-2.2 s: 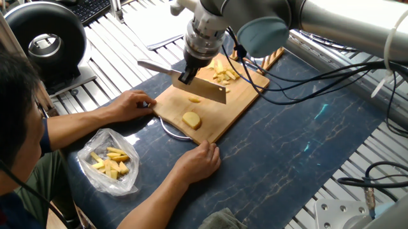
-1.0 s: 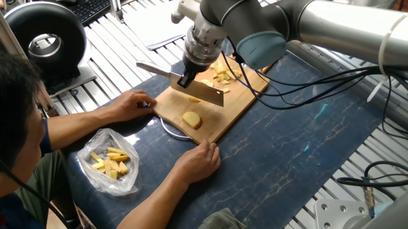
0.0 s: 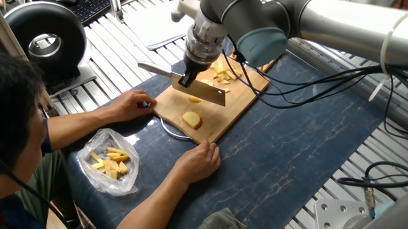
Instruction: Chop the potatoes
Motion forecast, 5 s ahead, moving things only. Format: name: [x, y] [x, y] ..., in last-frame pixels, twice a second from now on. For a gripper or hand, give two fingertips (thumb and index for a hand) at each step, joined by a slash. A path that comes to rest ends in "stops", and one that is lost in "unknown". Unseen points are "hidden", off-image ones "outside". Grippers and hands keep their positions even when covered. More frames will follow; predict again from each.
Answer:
steel cleaver: [189, 85] [189, 86] [189, 86] [189, 87] [192, 88] [193, 81] [194, 70] [192, 66] [189, 63] [188, 61] [187, 59]
small potato piece: [194, 99] [194, 99] [194, 99] [194, 99] [193, 99] [193, 99] [193, 99] [193, 99] hidden hidden [186, 87]
hand on the left: [153, 111]/[156, 103] [153, 111]/[156, 103] [153, 111]/[156, 103] [153, 111]/[156, 103] [153, 111]/[156, 103] [153, 111]/[156, 103] [152, 111]/[154, 102] [174, 112]/[177, 104] [182, 89]/[193, 87] [184, 76]/[197, 76] [194, 81]/[199, 78]
gripper: [187, 85]/[187, 85] [187, 86]/[187, 85] [187, 86]/[188, 86] [188, 87]/[188, 87] [188, 90]/[188, 90] [195, 78]/[195, 78] [192, 70]/[192, 70] [190, 64]/[190, 64] [186, 63]/[186, 63] [184, 60]/[184, 60] [183, 58]/[184, 58]

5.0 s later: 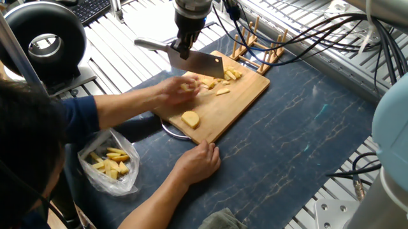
steel cleaver: [187, 59] [188, 54] [191, 50] [192, 49] [193, 49] [196, 46] [204, 43] [214, 43] [228, 47] [238, 51] [242, 55]
thick round potato slice: [191, 120] [191, 120] [191, 120] [191, 120] [191, 120] [191, 120] [189, 108] [189, 100] stops
small potato piece: [186, 87] [185, 89] [184, 91] [184, 92] hidden [212, 74] stops
hand on the left: [194, 81]/[199, 78] [192, 79]/[195, 70] [184, 65]/[198, 63] [183, 73]/[191, 68] [202, 86]/[207, 78] [192, 99]/[200, 92] [191, 104]/[195, 96] [186, 105]/[188, 93] [174, 101]/[180, 81] [165, 89]/[163, 79] [197, 75]/[193, 63]
gripper: [183, 58]/[184, 58] [184, 54]/[184, 54] [187, 50]/[187, 49] [188, 48]/[189, 48] [187, 49]/[187, 48] [191, 47]/[191, 47] [196, 44]/[196, 44] [208, 41]/[208, 41] [221, 47]/[221, 46] [233, 53]/[233, 52] [236, 57]/[236, 56]

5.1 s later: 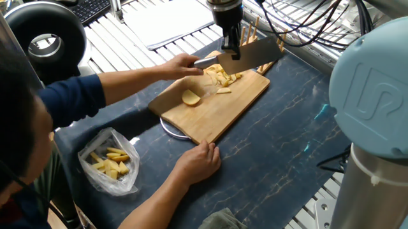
steel cleaver: [242, 56] [239, 57] [236, 57] [231, 58] [211, 52] [191, 49] [177, 52] [178, 59] [187, 67] [192, 72] [187, 73]
hand on the left: [203, 73]/[200, 59] [198, 67]/[198, 55] [196, 62]/[196, 48] [189, 58]/[189, 40] [149, 111]/[154, 101] [150, 113]/[154, 104] stops
gripper: [236, 58]/[236, 58] [236, 59]/[236, 59] [237, 58]/[237, 58] [232, 58]/[233, 58] [215, 52]/[215, 52] [189, 50]/[189, 50] [178, 52]/[178, 52] [176, 59]/[176, 58] [189, 68]/[189, 68] [192, 73]/[193, 72] [189, 72]/[189, 72]

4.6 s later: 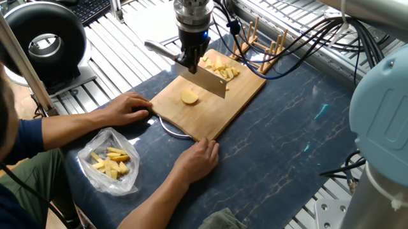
steel cleaver: [192, 73] [186, 74] [185, 76] [184, 78] [184, 79] [184, 78] [184, 78] [184, 79] [184, 80] [184, 82] [189, 72]
gripper: [192, 72]/[192, 72] [187, 73]/[187, 73] [186, 76]/[186, 76] [185, 79]/[185, 79] [185, 79]/[185, 79] [185, 79]/[185, 79] [185, 79]/[185, 79] [185, 79]/[185, 79] [184, 79]/[185, 79] [186, 80]/[186, 80] [189, 71]/[190, 71]

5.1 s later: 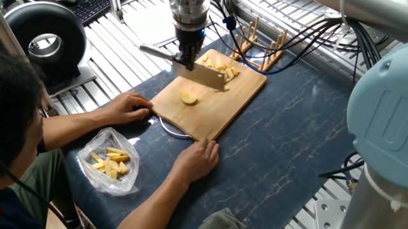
steel cleaver: [190, 70] [185, 71] [183, 74] [181, 76] [180, 78] [180, 78] [181, 80] [183, 82] [190, 83] [193, 82] [187, 80]
gripper: [189, 70]/[189, 70] [186, 70]/[186, 70] [182, 73]/[182, 73] [181, 76]/[181, 76] [180, 78]/[181, 78] [180, 79]/[181, 79] [181, 80]/[181, 80] [184, 83]/[184, 83] [193, 83]/[193, 83] [191, 79]/[191, 79] [185, 78]/[185, 78]

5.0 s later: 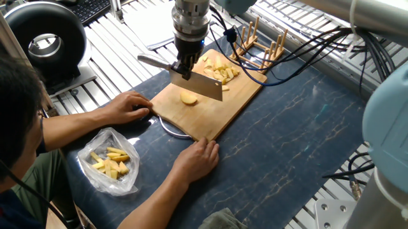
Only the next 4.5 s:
steel cleaver: [187, 80] [184, 80] [183, 80] [182, 81] [183, 83] [184, 85] [198, 83] [193, 80] [186, 79] [182, 80]
gripper: [186, 78]/[186, 78] [182, 79]/[182, 79] [181, 79]/[181, 79] [181, 80]/[181, 80] [181, 82]/[182, 82] [189, 86]/[189, 86] [198, 83]/[198, 82] [191, 78]/[191, 78] [184, 78]/[184, 78] [181, 79]/[181, 78]

